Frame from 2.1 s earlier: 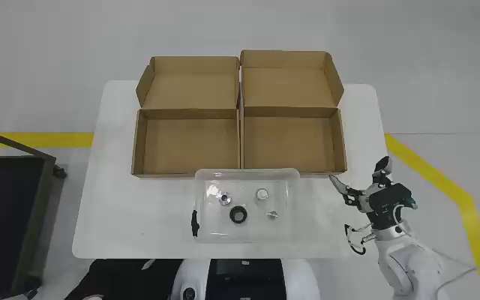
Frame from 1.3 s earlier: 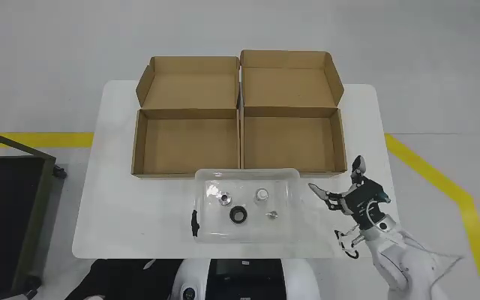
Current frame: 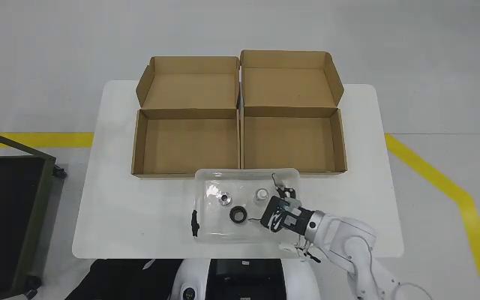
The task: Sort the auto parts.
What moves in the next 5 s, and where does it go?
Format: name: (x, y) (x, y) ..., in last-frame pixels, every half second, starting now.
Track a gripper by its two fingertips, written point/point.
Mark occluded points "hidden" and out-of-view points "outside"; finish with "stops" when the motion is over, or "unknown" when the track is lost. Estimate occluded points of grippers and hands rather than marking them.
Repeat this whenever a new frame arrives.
small white bottle: (261, 196) (261, 196) (259, 197) (252, 185) (257, 175) (271, 175) (281, 172) (274, 154) (268, 139) (266, 139) (263, 139)
robot's right gripper: (249, 222)/(271, 176) (251, 206)/(263, 183) (251, 203)/(258, 188) (247, 191)/(256, 174) (251, 185)/(262, 163) (272, 188)/(281, 163) (278, 181)/(289, 159) (261, 148)/(273, 134) (259, 142)/(270, 131) (253, 140)/(263, 130) (252, 142)/(264, 129)

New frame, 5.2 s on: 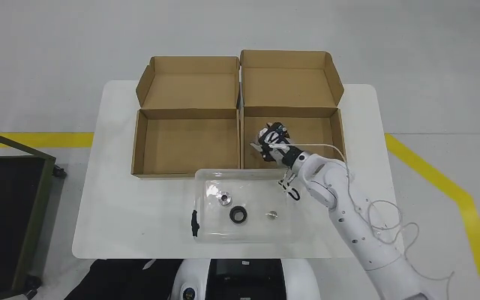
small metal part with beige end: (272, 215) (272, 215) (272, 215) hidden hidden hidden (272, 215) hidden (248, 193) (249, 186) (251, 172)
robot's right gripper: (249, 146)/(268, 125) (248, 160)/(280, 119) (261, 211)/(281, 161) (272, 231)/(280, 180) (273, 225)/(276, 184) (272, 224)/(273, 195) (271, 223)/(270, 203) (267, 216)/(266, 210) (253, 202)/(254, 195) (237, 193)/(240, 187) (245, 173)/(248, 165)

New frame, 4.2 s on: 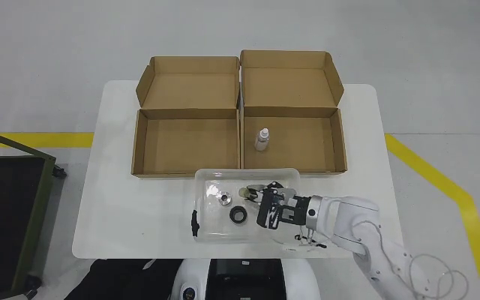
small metal part with beige end: (248, 193) (250, 180) (251, 167) (264, 161) (276, 155) (287, 146) hidden (276, 152) (277, 152) (274, 159) (274, 159)
robot's right gripper: (246, 196)/(248, 190) (237, 186)/(240, 179) (249, 171)/(253, 163) (255, 174)/(260, 165) (273, 162)/(277, 156) (282, 144)/(286, 139) (279, 149)/(281, 144) (278, 148)/(280, 144) (277, 149)/(281, 140) (270, 150)/(283, 126) (265, 166)/(284, 131)

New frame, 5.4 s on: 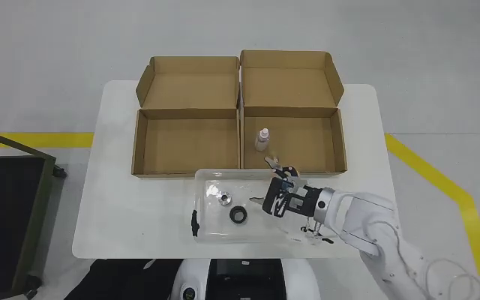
black cylindrical sleeve: (239, 214) (239, 214) (239, 214) (238, 214) (239, 211) (242, 201) (241, 186) (242, 162) (252, 125) (229, 126) (223, 128)
robot's right gripper: (251, 201)/(267, 158) (240, 229)/(249, 187) (238, 233)/(242, 192) (234, 231)/(237, 197) (234, 224)/(235, 202) (238, 213)/(241, 190) (231, 199)/(239, 172) (232, 178)/(243, 149) (244, 144)/(258, 112) (212, 142)/(227, 111) (212, 142)/(227, 112)

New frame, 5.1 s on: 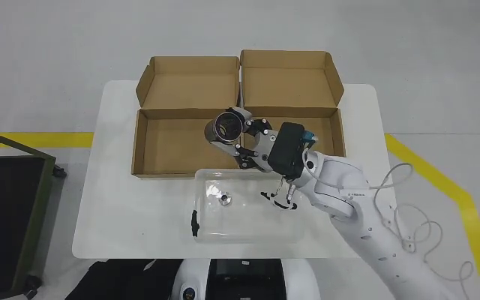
black cylindrical sleeve: (223, 128) (223, 128) (223, 128) (223, 128) (228, 123) (233, 117) (236, 114) (230, 120) (224, 127) (219, 133) (220, 138)
robot's right gripper: (212, 142)/(227, 112) (212, 142)/(227, 112) (212, 142)/(227, 112) (212, 142)/(227, 112) (211, 149)/(226, 120) (214, 145)/(230, 121) (226, 123)/(239, 104) (226, 122)/(238, 103) (214, 134)/(225, 114) (211, 143)/(222, 123) (213, 149)/(223, 132)

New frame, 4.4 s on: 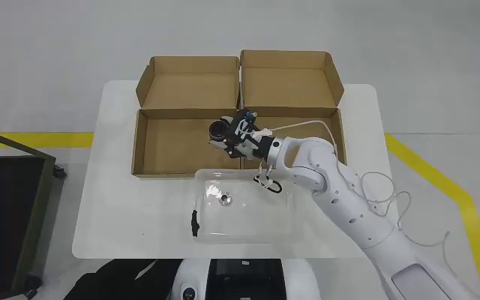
black cylindrical sleeve: (219, 132) (220, 137) (222, 142) (223, 148) (227, 152) stops
robot's right gripper: (210, 142)/(221, 122) (212, 148)/(223, 131) (214, 151)/(224, 134) (215, 154)/(226, 135) (203, 160)/(224, 117) (213, 166)/(241, 112) (255, 186)/(283, 135) (239, 208)/(253, 154) (228, 220)/(235, 169) (223, 224)/(227, 179) (221, 210)/(223, 186)

